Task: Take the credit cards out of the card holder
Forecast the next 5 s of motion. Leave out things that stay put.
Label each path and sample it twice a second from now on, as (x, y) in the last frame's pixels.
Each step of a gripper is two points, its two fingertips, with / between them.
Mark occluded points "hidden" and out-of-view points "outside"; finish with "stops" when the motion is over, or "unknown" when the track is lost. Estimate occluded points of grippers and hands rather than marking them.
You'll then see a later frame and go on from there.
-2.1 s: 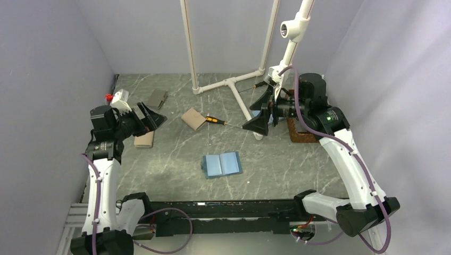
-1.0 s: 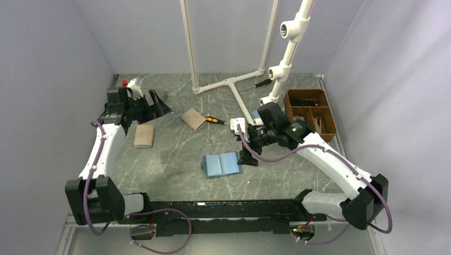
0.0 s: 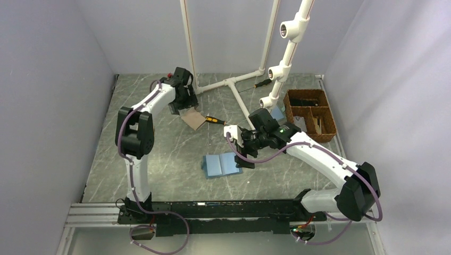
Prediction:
tan snap card holder: (193, 118) (193, 118) (193, 118) (192, 120) (188, 124) (189, 129) (193, 130) (196, 132) stops
robot's left gripper: (180, 114)/(195, 109) (186, 115)/(200, 109) (193, 119)/(208, 115) (189, 121)/(203, 118) (189, 124)/(194, 123) (187, 128)/(190, 127) (191, 127)/(192, 126) (180, 138)/(188, 132) (175, 136)/(186, 130) (172, 135)/(186, 126) (170, 144)/(184, 136)
robot's right gripper: (236, 166)/(235, 146) (236, 167)/(235, 146) (236, 168)/(234, 147) (236, 168)/(235, 148) (236, 168)/(235, 148) (236, 168)/(235, 148) (236, 169)/(235, 148) (237, 170)/(235, 150) (235, 173)/(232, 154) (219, 158)/(219, 139) (205, 152)/(212, 139)

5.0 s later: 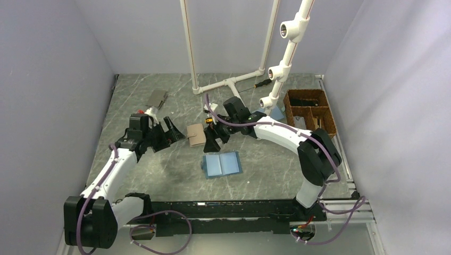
robot's left gripper: (170, 144)/(184, 137) (177, 147)/(192, 143) (181, 146)/(194, 142) (188, 141)/(194, 137) (194, 139)/(194, 139) (191, 147)/(191, 147) (189, 142)/(189, 142) (192, 144)/(192, 144) (194, 144)/(194, 144) (184, 139)/(191, 141) (181, 141)/(189, 138)
robot's right gripper: (204, 151)/(212, 139) (209, 139)/(216, 135) (208, 145)/(216, 143) (207, 145)/(215, 142) (208, 144)/(216, 142) (206, 146)/(213, 143) (206, 145)/(211, 143) (202, 147)/(204, 147) (202, 145)/(202, 145) (204, 144)/(204, 144) (208, 146)/(208, 145)

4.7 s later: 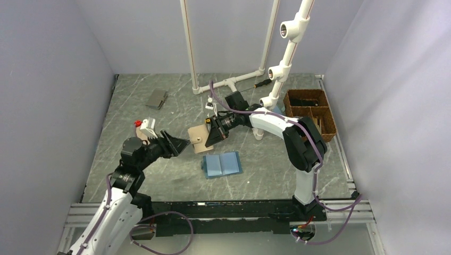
robot's left gripper: (181, 141)/(189, 140) (183, 142)/(191, 137) (192, 144)/(201, 139) (194, 140)/(202, 136) (196, 141)/(203, 138) (201, 142)/(202, 142) (198, 144)/(198, 144) (183, 152)/(185, 151) (178, 155)/(192, 150) (181, 149)/(192, 147) (183, 147)/(188, 146)

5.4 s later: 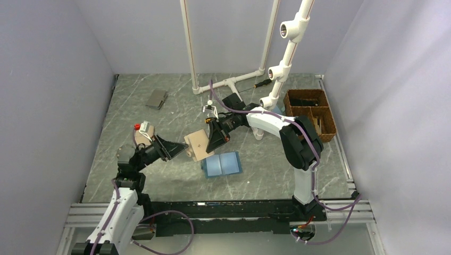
tan snap card holder: (199, 145) (199, 145) (198, 145) (197, 146) (194, 148) (192, 146) (190, 145) (188, 145) (186, 149) (185, 152) (185, 152)
robot's left gripper: (186, 145)/(187, 145) (187, 145)/(188, 145) (185, 146)/(187, 146) (188, 143)/(189, 143) (185, 144)/(185, 144) (181, 139)/(181, 139) (181, 139)/(181, 139) (172, 151)/(173, 151) (167, 154)/(173, 147) (162, 152)/(170, 141) (168, 141)/(170, 138)
robot's right gripper: (206, 151)/(206, 151) (206, 151)/(206, 150) (206, 151)/(206, 151) (206, 152)/(205, 152) (204, 154)/(205, 151) (205, 152)/(209, 147) (206, 150)/(210, 146) (198, 145)/(205, 142) (190, 149)/(192, 149) (181, 158)/(183, 156) (183, 158)/(184, 157)

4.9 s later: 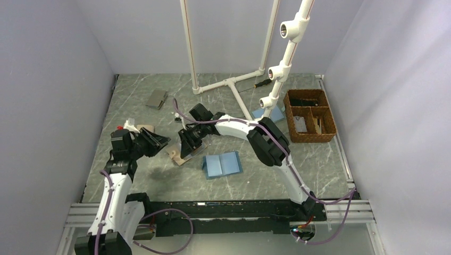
robot's left gripper: (167, 142)/(169, 139) (174, 143)/(175, 140) (180, 144)/(180, 143) (181, 147)/(182, 146) (181, 147)/(182, 145) (183, 145)/(184, 142) (183, 143)/(184, 141) (184, 144)/(185, 142) (185, 143)/(185, 143) stops
robot's right gripper: (181, 157)/(184, 156) (185, 158)/(186, 157) (185, 158)/(187, 157) (194, 144)/(196, 143) (195, 139)/(198, 137) (199, 140)/(199, 140) (198, 143)/(198, 143) (197, 147)/(197, 147) (200, 145)/(200, 145) (204, 141)/(205, 140) (201, 143)/(203, 143)

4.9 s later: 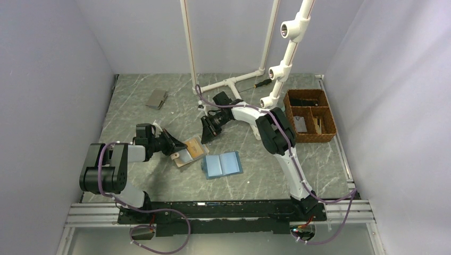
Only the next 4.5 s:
robot's right gripper: (201, 143)/(203, 143) (199, 145)/(200, 144) (200, 143)/(201, 143) (198, 144)/(199, 143) (196, 147)/(196, 147) (196, 148)/(196, 148) (195, 149)/(195, 149) (192, 154)/(192, 154) (197, 147)/(197, 147) (198, 146)/(198, 146)

